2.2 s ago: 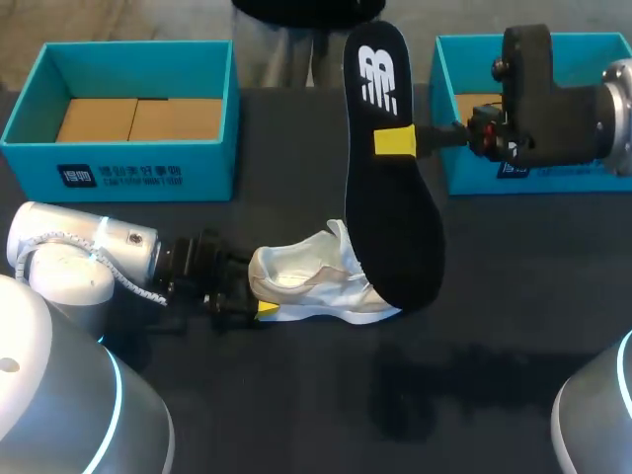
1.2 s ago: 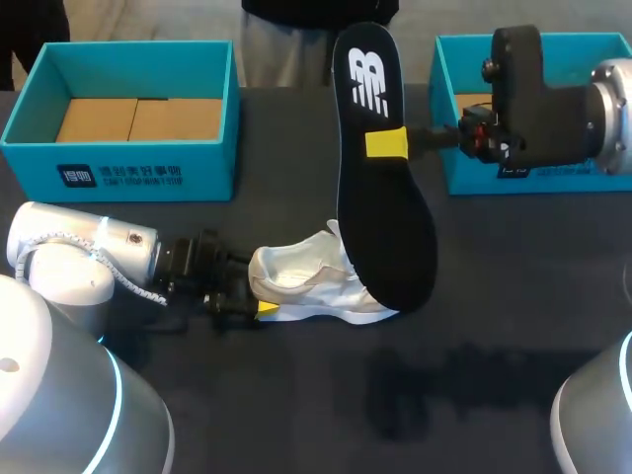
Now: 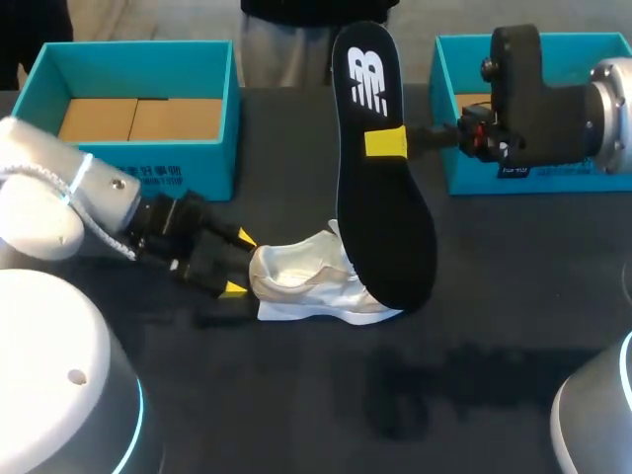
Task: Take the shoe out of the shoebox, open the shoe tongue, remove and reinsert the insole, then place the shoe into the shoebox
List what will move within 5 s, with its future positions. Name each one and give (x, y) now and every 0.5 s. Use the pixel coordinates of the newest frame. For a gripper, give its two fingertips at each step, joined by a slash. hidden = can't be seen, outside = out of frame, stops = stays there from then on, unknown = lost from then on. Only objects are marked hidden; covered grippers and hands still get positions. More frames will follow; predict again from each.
robot's left gripper: (252, 251)/(244, 291) (246, 237)/(234, 276) (240, 227)/(228, 268) (243, 225)/(231, 266) (258, 230)/(250, 272) (276, 231)/(268, 273) (277, 229)/(269, 271) (284, 213)/(274, 254) (313, 216)/(304, 254) (337, 235)/(327, 271) (333, 239)/(323, 273)

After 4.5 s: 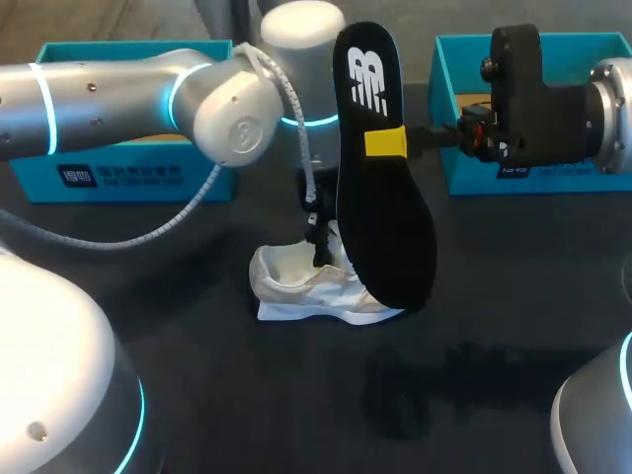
white sneaker: (331, 281) (331, 281) (331, 281) (331, 281) (331, 281) (319, 274) (307, 266) (299, 256) (290, 246) (302, 255) (320, 268)
robot's left gripper: (337, 235)/(327, 271) (333, 239)/(323, 273) (325, 246)/(319, 270) (318, 249)/(313, 271) (321, 255)/(316, 271) (319, 265)/(318, 267) (304, 249)/(303, 249) (310, 234)/(308, 234) (308, 228)/(306, 228) (320, 230)/(318, 230) (342, 245)/(340, 245)

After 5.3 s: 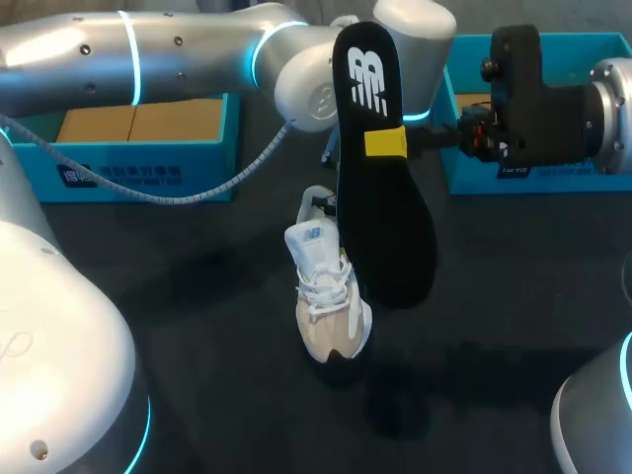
white sneaker: (331, 276) (334, 282) (338, 287) stops
black and blue insole: (380, 172) (380, 172) (380, 172) (381, 170) (397, 142) (392, 123) (387, 104) (396, 90) (405, 107) (397, 118) (379, 128)
robot's left gripper: (344, 257)/(341, 257) (355, 265)/(341, 262) (382, 223)/(330, 220) (364, 183)/(312, 185) (349, 179)/(303, 189) (348, 180)/(302, 190) (358, 158)/(314, 176) (364, 134)/(327, 165) (349, 124)/(323, 163) (338, 114)/(325, 157) (350, 109)/(343, 152)
robot's right gripper: (365, 145)/(365, 145) (365, 145)/(365, 145) (365, 145)/(365, 145) (366, 144)/(366, 144) (385, 111)/(385, 112) (374, 76)/(374, 77) (375, 61)/(375, 62) (392, 51)/(392, 53) (404, 70)/(404, 71) (397, 85)/(397, 86) (376, 97)/(376, 98)

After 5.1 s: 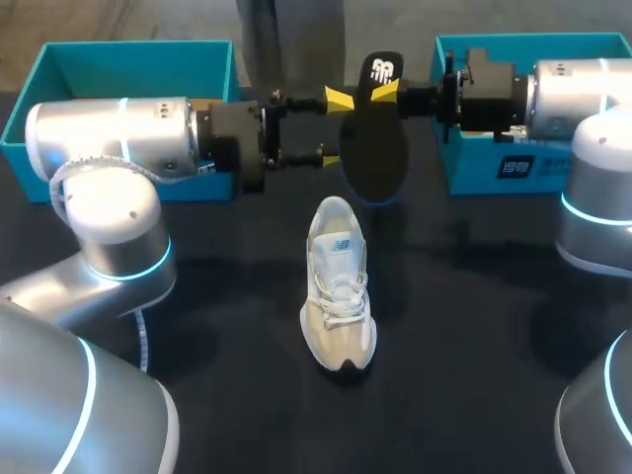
black and blue insole: (375, 130) (370, 126) (362, 124) (360, 127) (354, 127) (329, 129) (311, 127) (310, 127) (309, 124) (310, 116) (312, 113)
robot's left gripper: (352, 106)/(346, 149) (365, 108)/(360, 143) (366, 121)/(364, 139) (365, 132)/(364, 135) (357, 130)/(356, 132) (331, 130)/(331, 133) (313, 128)/(313, 131) (313, 126)/(313, 129) (312, 122)/(313, 126) (309, 110)/(310, 115) (312, 108)/(312, 111)
robot's right gripper: (373, 97)/(373, 99) (368, 93)/(368, 95) (359, 92)/(359, 93) (357, 95)/(357, 96) (361, 83)/(365, 108) (395, 81)/(398, 123) (416, 99)/(416, 141) stops

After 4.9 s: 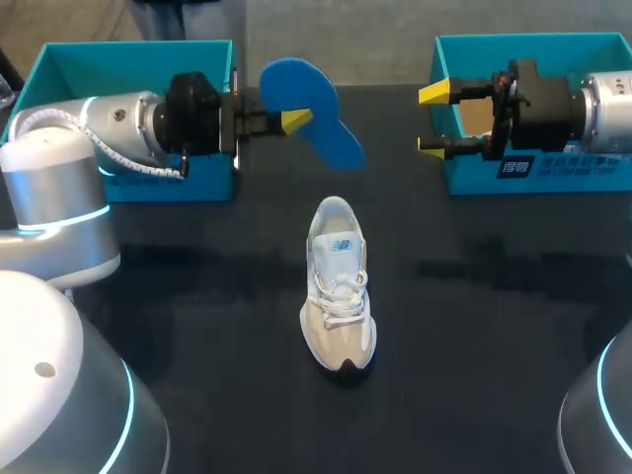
black and blue insole: (311, 112) (315, 120) (313, 135) (314, 133) (313, 150) (312, 170) (299, 185) (287, 187) (281, 188) (293, 185) (309, 182)
robot's left gripper: (310, 106)/(310, 110) (315, 113)/(314, 116) (312, 118)/(311, 118) (313, 114)/(312, 114) (310, 133)/(308, 132) (314, 133)/(312, 131) (300, 146)/(299, 144) (288, 150)/(287, 147) (283, 152)/(282, 149) (294, 149)/(294, 146) (312, 146)/(312, 143)
robot's right gripper: (419, 100)/(418, 142) (419, 100)/(418, 142) (419, 100)/(418, 142) (418, 100)/(418, 142) (418, 100)/(418, 142) (418, 100)/(418, 142) (418, 100)/(418, 142) (409, 100)/(416, 139) (385, 86)/(411, 119) (362, 90)/(405, 116) (344, 94)/(400, 111)

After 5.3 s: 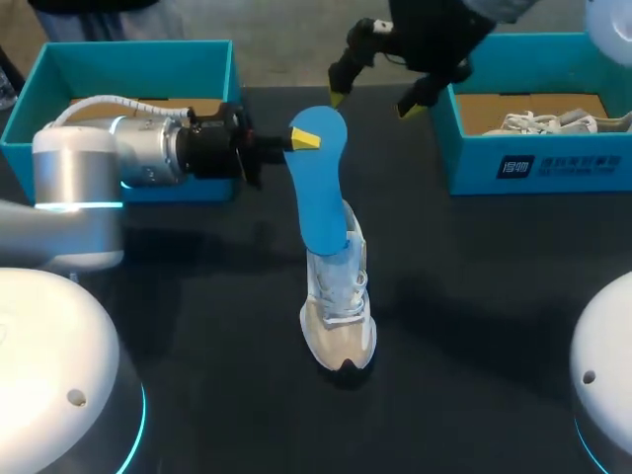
robot's right gripper: (334, 102)/(396, 112) (319, 119)/(385, 117) (314, 126)/(382, 120) (300, 126)/(367, 122) (304, 126)/(372, 123) (305, 126)/(372, 122) (302, 125)/(370, 121) (321, 115)/(385, 115) (355, 114)/(408, 123) (374, 128)/(418, 144) (393, 132)/(422, 156)

